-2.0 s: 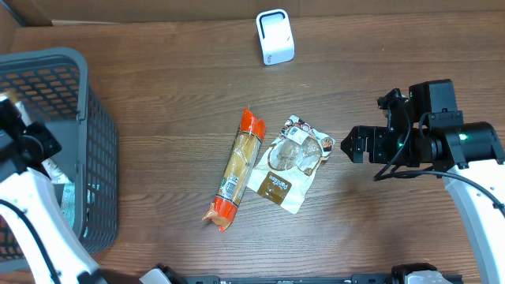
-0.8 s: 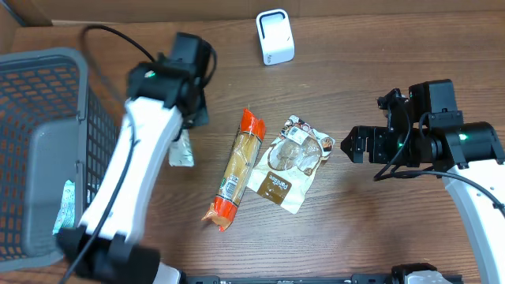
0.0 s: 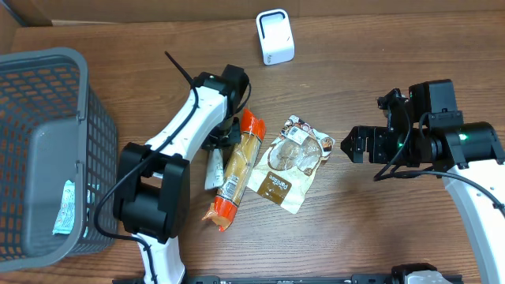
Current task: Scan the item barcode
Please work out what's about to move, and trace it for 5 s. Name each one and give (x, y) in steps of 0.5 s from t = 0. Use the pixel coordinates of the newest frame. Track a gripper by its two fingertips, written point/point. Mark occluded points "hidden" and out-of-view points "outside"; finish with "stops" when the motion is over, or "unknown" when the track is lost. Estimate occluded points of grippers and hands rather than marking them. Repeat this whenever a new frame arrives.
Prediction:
small teal packet: (65, 207) (65, 207) (65, 207) (65, 207) (65, 207) (65, 207) (66, 208) (66, 206) (56, 192) (58, 139) (102, 76)
robot's left gripper: (212, 150)/(220, 149) (213, 137)/(229, 136) (98, 106)/(138, 87) outside/(13, 129) (24, 184)/(51, 149) (64, 204)/(95, 182) (73, 207)/(99, 192) (80, 202)/(80, 202) (62, 187)/(62, 187) (27, 127)/(27, 127) (78, 55)/(78, 55)

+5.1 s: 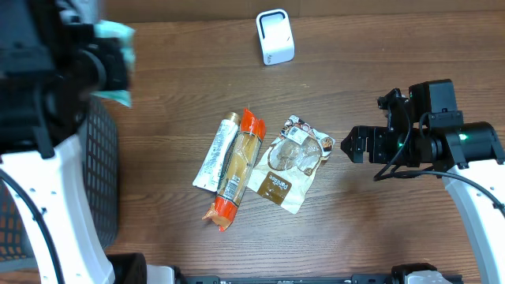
small teal packet: (110, 63) (200, 155) (179, 159) stops
robot's left gripper: (111, 54)/(112, 54) (195, 111)/(195, 111) (201, 124)/(201, 124) (174, 84)/(187, 82) (155, 93)/(206, 89) (159, 93)/(209, 88) (160, 94)/(209, 90) (155, 94)/(205, 89) (127, 100)/(179, 96) (106, 99)/(158, 98) (106, 99)/(158, 98)
robot's right gripper: (343, 147)/(380, 148) (343, 147)/(380, 148) (343, 147)/(380, 148) (343, 147)/(380, 148) (343, 147)/(380, 148) (343, 147)/(380, 148) (343, 147)/(380, 148) (343, 147)/(380, 148) (342, 144)/(380, 144) (331, 130)/(364, 131) (315, 152)/(341, 162)

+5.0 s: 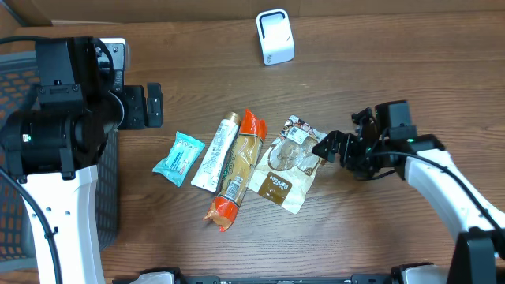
cream and brown food pouch: (290, 163) (290, 163) (281, 159) (278, 159) (278, 165) (285, 154) (285, 142) (286, 125) (297, 89) (303, 40) (303, 28)
robot's right gripper: (315, 152)/(341, 162) (288, 160)/(313, 173) (270, 149)/(290, 163) (274, 156)/(282, 162) (278, 163)/(283, 166) (289, 147)/(289, 147) (287, 143)/(287, 143) (291, 140)/(291, 140) (304, 99)/(304, 99) (305, 40)/(305, 40) (301, 36)/(301, 36)

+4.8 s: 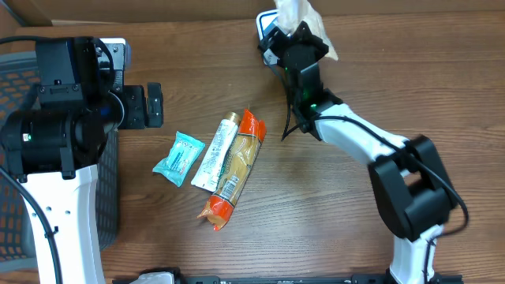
cream and brown food pouch: (304, 28) (302, 30) (301, 32) (309, 32) (341, 35) (407, 81) (414, 130) (411, 140) stops
robot's right gripper: (304, 25)/(304, 25) (303, 40)/(303, 40) (305, 39)/(305, 39) (313, 31)/(313, 31) (338, 38)/(338, 38) (424, 80)/(424, 80) (419, 132)/(424, 138) (421, 131)/(433, 152) (334, 101)/(361, 115) (252, 139)/(276, 146) (233, 164)/(251, 168)

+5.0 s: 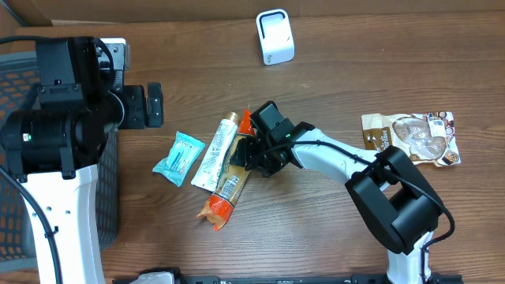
spaghetti pack with orange ends: (234, 169) (250, 171) (276, 173) (286, 174) (286, 174) (276, 177) (268, 180) (303, 172) (323, 165) (311, 163) (311, 163)
robot's right gripper: (233, 164)/(251, 168) (246, 170)/(252, 170) (283, 161)/(295, 157) (271, 173)/(285, 167) (281, 149)/(303, 144) (281, 167)/(299, 165) (266, 175)/(270, 175) (284, 173)/(287, 173) (317, 155)/(320, 154) (297, 169)/(329, 157) (293, 167)/(320, 160)

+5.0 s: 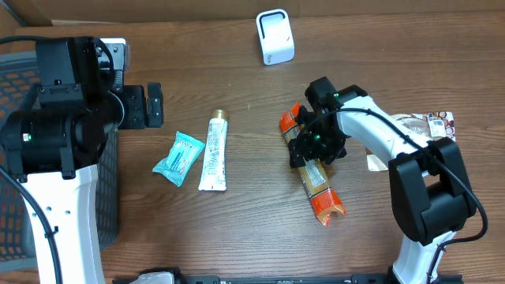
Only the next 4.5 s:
spaghetti pack with orange ends: (311, 163) (305, 164) (306, 118) (307, 71) (298, 63) (278, 46) (267, 26) (258, 28) (249, 21) (252, 29)
robot's right gripper: (293, 167)/(320, 160) (299, 166)/(306, 165) (295, 142)/(299, 143) (297, 70)/(299, 70) (296, 60)/(300, 60) (266, 47)/(272, 41) (272, 15)/(275, 9) (256, 33)/(257, 28) (250, 17)/(251, 11) (252, 29)/(253, 23)

